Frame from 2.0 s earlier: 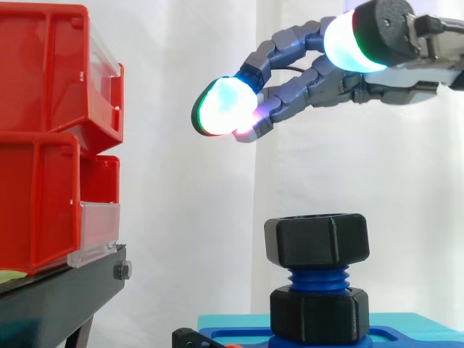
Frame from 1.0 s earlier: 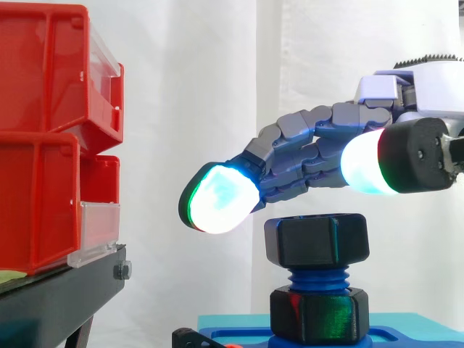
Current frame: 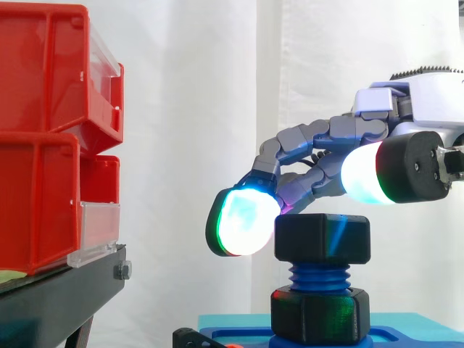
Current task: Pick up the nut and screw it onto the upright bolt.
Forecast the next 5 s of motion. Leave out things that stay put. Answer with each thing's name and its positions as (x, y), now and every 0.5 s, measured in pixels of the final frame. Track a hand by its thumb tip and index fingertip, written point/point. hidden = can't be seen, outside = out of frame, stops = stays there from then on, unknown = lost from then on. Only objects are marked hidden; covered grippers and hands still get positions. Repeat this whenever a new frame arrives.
robot hand with glowing fingertips: (344, 174)/(238, 249) (341, 169)/(267, 247) (331, 144)/(239, 218) (320, 118)/(211, 189) (318, 103)/(193, 173) (346, 129)/(212, 211) (375, 154)/(230, 248) (380, 159)/(238, 255) (379, 151)/(241, 247) (373, 155)/(246, 245) (371, 166)/(267, 249)

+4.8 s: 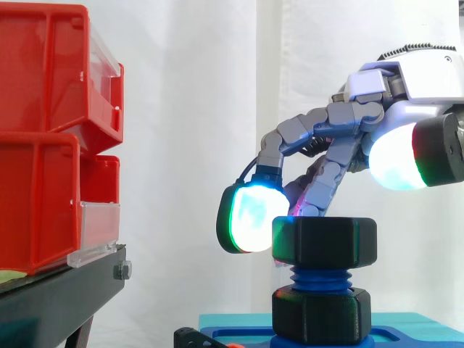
robot hand with glowing fingertips: (372, 161)/(253, 246) (370, 174)/(289, 254) (367, 173)/(306, 255) (361, 141)/(269, 216) (364, 131)/(238, 201) (379, 154)/(237, 228) (378, 152)/(249, 230) (375, 154)/(265, 236) (373, 161)/(291, 241) (370, 164)/(339, 238) (378, 132)/(262, 214)

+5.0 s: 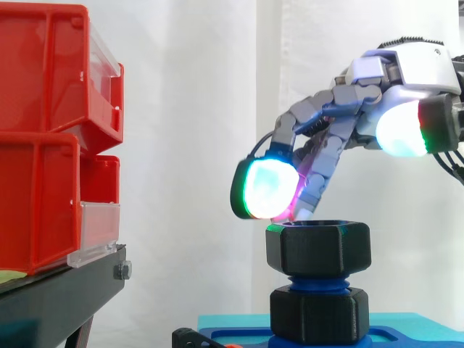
robot hand with glowing fingertips: (378, 132)/(262, 214) (384, 128)/(245, 207) (389, 123)/(227, 200) (384, 140)/(217, 216) (376, 166)/(219, 245) (383, 183)/(231, 261) (385, 185)/(238, 259) (383, 182)/(243, 254) (382, 185)/(250, 256) (381, 190)/(265, 263) (379, 178)/(287, 254)

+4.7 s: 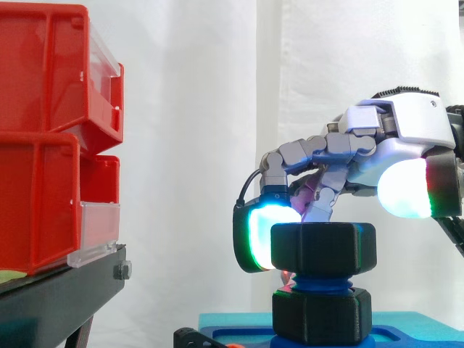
robot hand with glowing fingertips: (381, 191)/(273, 266) (378, 169)/(296, 246) (376, 147)/(320, 225) (366, 118)/(275, 203) (360, 117)/(234, 203) (361, 137)/(227, 225) (358, 146)/(223, 235) (358, 155)/(223, 247) (369, 167)/(235, 259) (378, 170)/(238, 257) (380, 162)/(244, 248)

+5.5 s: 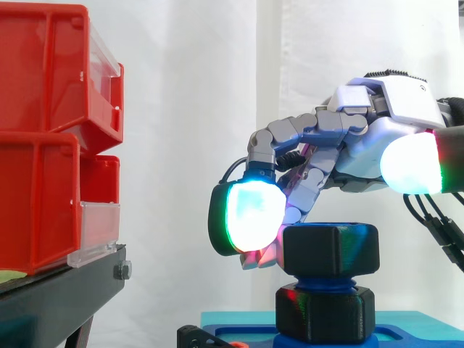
robot hand with glowing fingertips: (384, 165)/(252, 246) (374, 157)/(284, 232) (365, 150)/(316, 218) (351, 112)/(294, 189) (327, 99)/(232, 176) (334, 111)/(207, 187) (344, 122)/(204, 205) (351, 132)/(209, 223) (356, 149)/(215, 244) (360, 160)/(221, 257) (361, 160)/(230, 259)

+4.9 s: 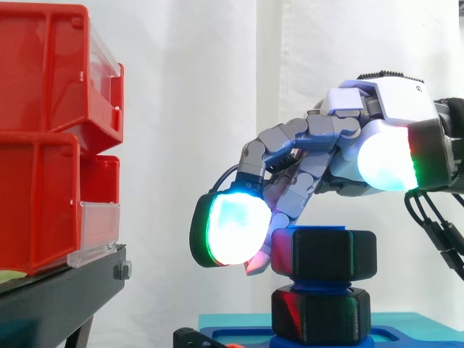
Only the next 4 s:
robot hand with glowing fingertips: (361, 160)/(227, 259) (363, 161)/(240, 258) (364, 166)/(257, 256) (362, 157)/(269, 244) (360, 144)/(280, 229) (355, 108)/(255, 183) (373, 90)/(231, 169) (380, 120)/(229, 205) (374, 146)/(222, 228)

